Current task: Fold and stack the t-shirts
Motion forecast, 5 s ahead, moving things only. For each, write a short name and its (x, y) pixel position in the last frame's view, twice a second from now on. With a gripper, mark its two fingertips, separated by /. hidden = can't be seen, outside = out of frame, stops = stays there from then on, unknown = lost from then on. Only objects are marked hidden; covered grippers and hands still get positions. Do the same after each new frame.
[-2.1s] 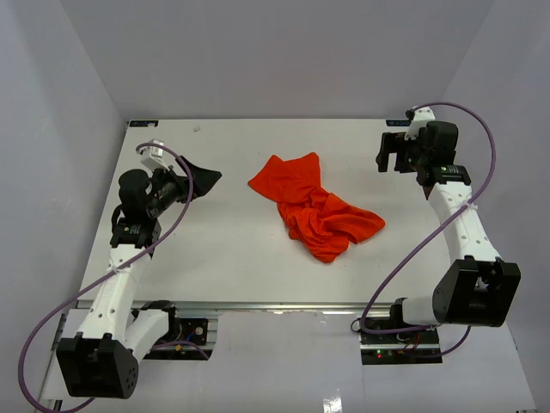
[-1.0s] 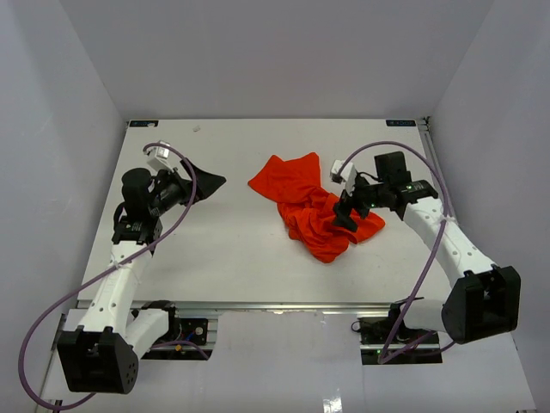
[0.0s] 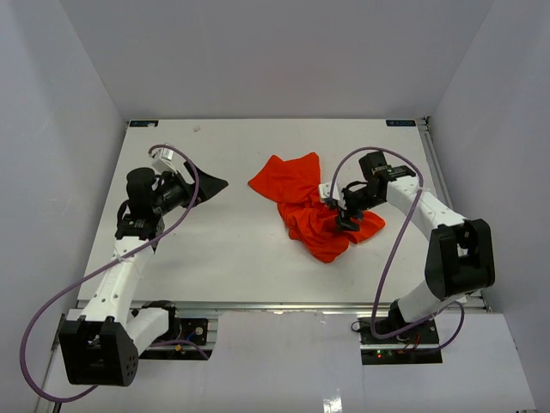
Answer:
robot's left gripper: (211, 189)/(226, 182) (212, 190)/(227, 183) (213, 190)/(228, 183) (215, 191)/(229, 184) (217, 191)/(230, 184) (217, 195)/(230, 188) (218, 196)/(231, 188) (218, 196)/(231, 188) (218, 196)/(231, 188) (228, 200)/(240, 194) (235, 204)/(247, 198)
robot's right gripper: (333, 230)/(329, 211) (326, 229)/(323, 213) (327, 226)/(327, 223) (332, 217)/(332, 216) (333, 234)/(332, 221) (331, 228)/(330, 217) (331, 232)/(330, 219) (334, 233)/(334, 224) (336, 222)/(336, 222) (341, 200)/(341, 200) (325, 233)/(325, 233)

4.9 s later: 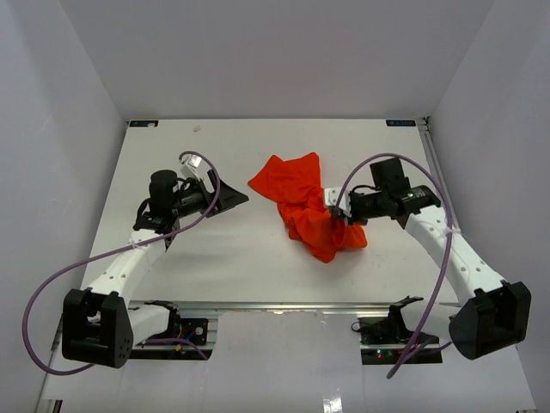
red t-shirt: (310, 207) (310, 211) (310, 212) (310, 212) (310, 212) (310, 212) (310, 212) (310, 212) (311, 211) (318, 206) (325, 202)
robot's left gripper: (235, 204)/(247, 197) (235, 201)/(247, 195) (233, 201)/(247, 195) (233, 199)/(247, 193) (233, 198)/(247, 192) (234, 199)/(248, 192) (234, 197)/(248, 189) (234, 197)/(248, 190) (234, 198)/(248, 190) (235, 196)/(249, 188) (242, 186)/(257, 179)
robot's right gripper: (331, 216)/(331, 216) (317, 260)/(312, 245) (342, 234)/(345, 222) (352, 244)/(359, 239) (356, 250)/(365, 247) (355, 251)/(365, 250) (356, 245)/(366, 245) (356, 246)/(363, 247) (358, 247)/(358, 247) (384, 194)/(384, 194) (408, 178)/(408, 178)

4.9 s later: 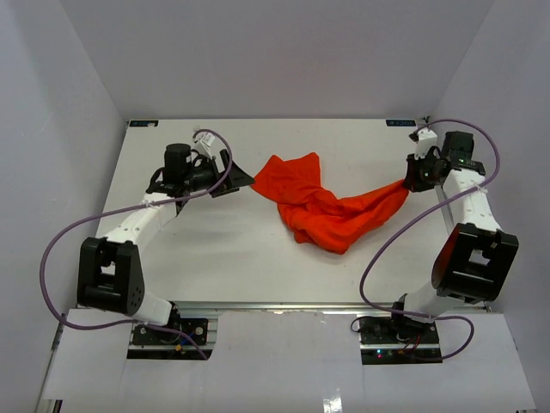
red t-shirt: (324, 203) (329, 200) (333, 200) (333, 200) (334, 200) (334, 200) (334, 200) (336, 199) (328, 171) (323, 136) (314, 120)
robot's left gripper: (239, 187)/(254, 181) (249, 175)/(264, 170) (261, 165)/(272, 163) (243, 190)/(260, 188) (253, 193)/(264, 190) (256, 192)/(261, 191) (257, 191)/(257, 191) (253, 162)/(253, 162) (218, 109)/(218, 109) (201, 73)/(201, 73) (172, 50)/(172, 50)
robot's right gripper: (403, 185)/(403, 185) (415, 174)/(415, 174) (419, 166)/(419, 166) (417, 166)/(417, 166) (416, 167)/(416, 167) (415, 167)/(415, 167) (414, 169)/(414, 169) (415, 168)/(415, 168) (428, 133)/(428, 133) (444, 79)/(444, 79) (459, 37)/(459, 37)

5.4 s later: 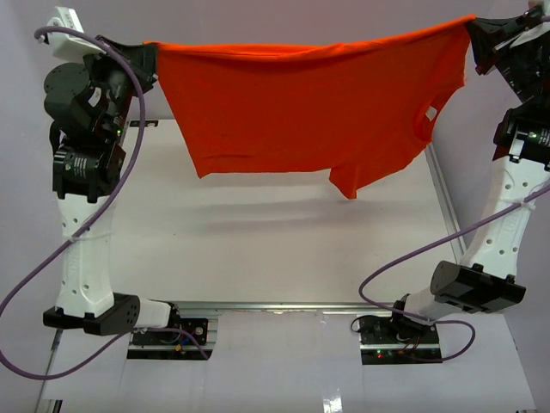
red t-shirt: (308, 109) (301, 124) (297, 162) (292, 201) (290, 197) (292, 185) (293, 160) (283, 161) (281, 205) (280, 227) (283, 220)
robot's left gripper: (151, 43)/(151, 43) (110, 43)/(110, 43) (148, 80)/(148, 80) (188, 153)/(188, 153) (191, 142)/(191, 142) (192, 131)/(192, 131) (170, 99)/(170, 99) (127, 104)/(127, 104) (121, 112)/(121, 112) (189, 166)/(189, 166) (194, 149)/(194, 149)
robot's right gripper: (470, 17)/(470, 17) outside (436, 67)/(436, 67) (375, 135)/(375, 135) (370, 131)/(370, 131) (374, 125)/(374, 125) (403, 89)/(403, 89) (435, 84)/(435, 84) (426, 96)/(426, 96) (367, 151)/(367, 151) (358, 137)/(358, 137)

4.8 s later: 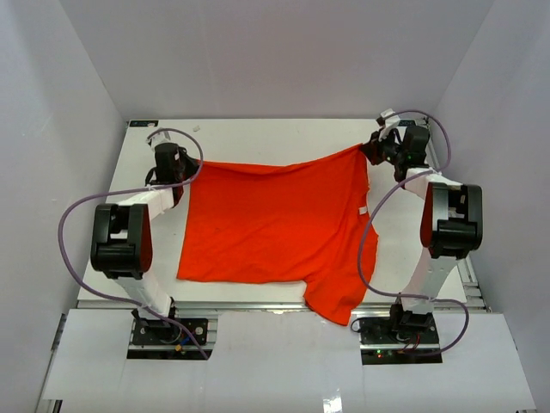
red t-shirt: (282, 227) (284, 208) (285, 201) (284, 200) (284, 203) (284, 205) (284, 207) (284, 209) stops
robot's left gripper: (194, 161)/(194, 161) (194, 146)/(194, 146) (189, 140)/(189, 140) (191, 141)/(191, 141) (190, 146)/(190, 146) (189, 142)/(189, 142) (188, 152)/(188, 152) (187, 156)/(187, 156) (188, 165)/(188, 165) (190, 175)/(190, 175) (190, 184)/(193, 181)
robot's right gripper: (361, 147)/(361, 147) (357, 130)/(357, 130) (356, 130)/(356, 130) (356, 131)/(356, 131) (357, 138)/(357, 138) (357, 140)/(357, 140) (361, 143)/(361, 143) (362, 152)/(362, 152) (363, 157)/(363, 157) (362, 164)/(362, 164) (362, 173)/(365, 171)

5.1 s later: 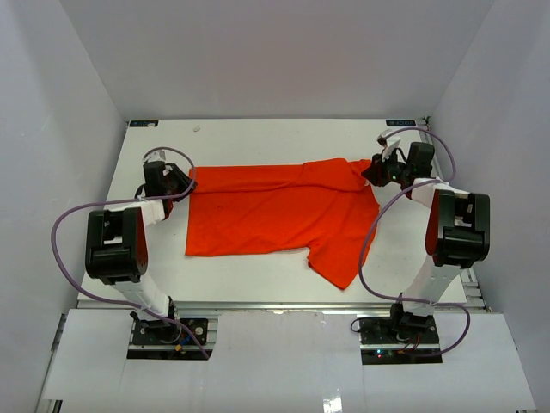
robot's left gripper: (189, 186)/(195, 182) (176, 168)/(195, 156) (197, 171)/(212, 161) (203, 177)/(217, 167) (203, 179)/(218, 169) (197, 178)/(213, 166) (187, 225)/(202, 204) (185, 261)/(196, 242) (189, 261)/(195, 249) (192, 252)/(192, 252) (192, 250)/(192, 250)
robot's right gripper: (362, 173)/(365, 171) (359, 151)/(363, 148) (338, 162)/(342, 161) (340, 180)/(346, 179) (345, 181)/(351, 180) (348, 177)/(355, 174) (360, 219)/(360, 200) (363, 223)/(363, 204) (364, 223)/(364, 205) (368, 228)/(367, 208) (370, 245)/(367, 230)

